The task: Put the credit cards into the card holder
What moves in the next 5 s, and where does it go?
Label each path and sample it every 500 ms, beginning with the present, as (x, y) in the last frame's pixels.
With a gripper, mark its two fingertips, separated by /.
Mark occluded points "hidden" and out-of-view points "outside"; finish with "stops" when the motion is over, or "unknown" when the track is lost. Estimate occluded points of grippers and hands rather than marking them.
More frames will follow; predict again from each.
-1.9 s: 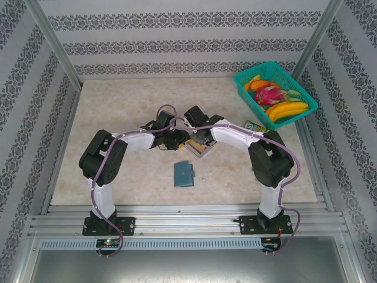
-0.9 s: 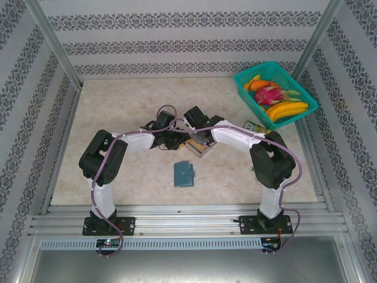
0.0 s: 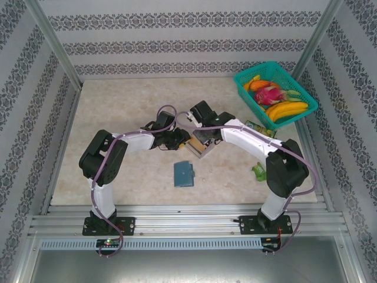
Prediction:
black credit card: (201, 136) (207, 128) (204, 133) (201, 130) (201, 128) (201, 131) (202, 136) (202, 137) (206, 141) (208, 157) (200, 167)
robot's left gripper: (185, 144)/(189, 140) (182, 147)/(189, 141) (182, 139)/(191, 131) (195, 127)/(197, 122) (189, 131)/(193, 124) (181, 145)/(188, 138) (182, 146)/(189, 140) (183, 147)/(190, 141) (181, 142)/(189, 135) (176, 159)/(189, 157) (159, 171)/(173, 170)
robot's right gripper: (205, 132)/(205, 132) (207, 128)/(208, 128) (210, 134)/(210, 134) (204, 128)/(204, 128) (210, 124)/(210, 124) (204, 133)/(204, 132) (203, 133)/(204, 133) (203, 133)/(203, 133) (208, 129)/(208, 129) (214, 156)/(214, 156) (202, 168)/(202, 168)

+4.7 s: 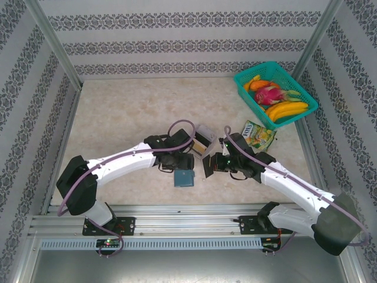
black credit card: (208, 166) (194, 168) (191, 170) (193, 171) (192, 173) (191, 173) (191, 172) (191, 172) (193, 171) (188, 170) (184, 170)
robot's left gripper: (174, 165)/(189, 165) (154, 171)/(168, 168) (151, 171)/(163, 167) (152, 170)/(164, 166) stops
robot's right gripper: (211, 163)/(211, 163) (193, 168)/(194, 168) (196, 165)/(196, 165) (201, 169)/(201, 169) (198, 169)/(198, 169) (197, 169)/(198, 169) (197, 169)/(198, 169) (197, 169)/(198, 169) (199, 169)/(199, 169) (192, 165)/(192, 165) (186, 166)/(186, 166)

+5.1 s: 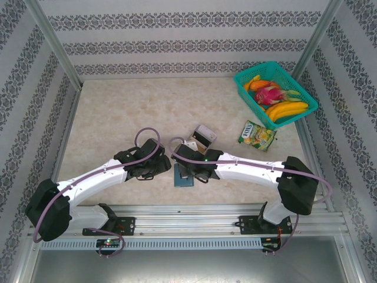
black credit card: (183, 170) (193, 170) (194, 172) (188, 168) (185, 169) (181, 169) (179, 169) (181, 171) (185, 172) (184, 171) (195, 169)
blue card holder: (184, 174) (184, 174) (184, 174) (184, 174) (183, 175) (180, 175) (179, 176) (173, 177) (171, 177) (171, 178) (188, 173)
robot's left gripper: (155, 170)/(167, 165) (156, 171)/(169, 166) (165, 170)/(178, 166) (168, 169)/(182, 165) (167, 168)/(182, 163) (168, 166)/(179, 162) (168, 167)/(176, 164) (170, 166)/(171, 166) (165, 167)/(166, 167) (164, 169)/(165, 168) (178, 162)/(178, 162)
robot's right gripper: (187, 166)/(187, 166) (199, 167)/(199, 167) (197, 169)/(197, 169) (189, 166)/(189, 166) (187, 167)/(187, 167) (184, 166)/(184, 166) (182, 167)/(182, 167) (186, 169)/(186, 169) (188, 169)/(188, 169) (185, 168)/(185, 168) (201, 164)/(201, 164)

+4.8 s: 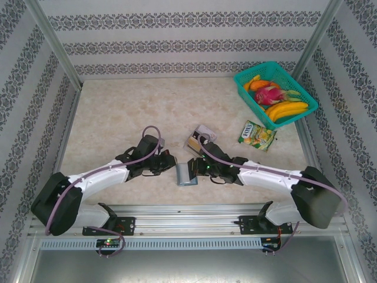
black credit card: (191, 169) (201, 169) (200, 169) (198, 168) (197, 168) (187, 169) (180, 171) stops
robot's left gripper: (175, 163)/(176, 163) (178, 162)/(179, 161) (173, 162)/(174, 162) (172, 163)/(172, 163) (171, 163)/(172, 163) (169, 170)/(169, 169) (162, 171)/(166, 169) (168, 170)/(172, 168) (170, 173)/(172, 172) (170, 172)/(172, 171) (165, 173)/(169, 171)
robot's right gripper: (195, 166)/(195, 166) (204, 166)/(204, 166) (201, 168)/(201, 168) (202, 163)/(202, 163) (200, 167)/(200, 167) (187, 165)/(187, 165) (185, 169)/(185, 169) (184, 168)/(184, 168) (189, 166)/(189, 166) (187, 167)/(187, 167) (188, 170)/(188, 170)

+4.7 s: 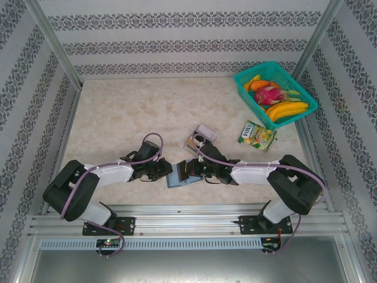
black credit card: (183, 170) (181, 173) (178, 174) stops
robot's left gripper: (169, 172)/(172, 171) (166, 173)/(169, 172) (167, 173)/(169, 172) (167, 173)/(169, 172) (166, 173)/(168, 172) (166, 173)/(168, 172) (166, 173)/(167, 172) (164, 174)/(166, 173) (165, 160)/(169, 158) (180, 149)/(184, 146) (182, 145)/(187, 141)
robot's right gripper: (187, 169)/(187, 169) (187, 170)/(187, 170) (182, 172)/(182, 172) (181, 171)/(182, 171) (181, 172)/(185, 173) (181, 173)/(186, 175) (179, 174)/(184, 175) (185, 172)/(191, 172) (197, 156)/(203, 156) (200, 144)/(205, 143) (198, 145)/(203, 142)

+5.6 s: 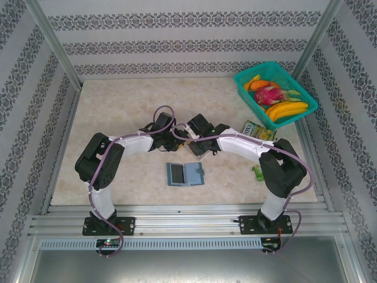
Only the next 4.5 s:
robot's left gripper: (183, 144)/(187, 140) (184, 144)/(187, 140) (184, 144)/(188, 140) (184, 144)/(188, 140) (184, 143)/(187, 140) (185, 143)/(187, 141) (185, 143)/(187, 140) (185, 143)/(187, 140) (180, 143)/(184, 139) (174, 144)/(180, 139)
robot's right gripper: (195, 148)/(201, 144) (196, 147)/(202, 142) (199, 146)/(204, 141) (200, 144)/(205, 139) (199, 144)/(204, 140) (198, 144)/(203, 140) (199, 143)/(203, 139) (200, 141)/(201, 139) (199, 137)/(199, 137) (199, 132)/(200, 132)

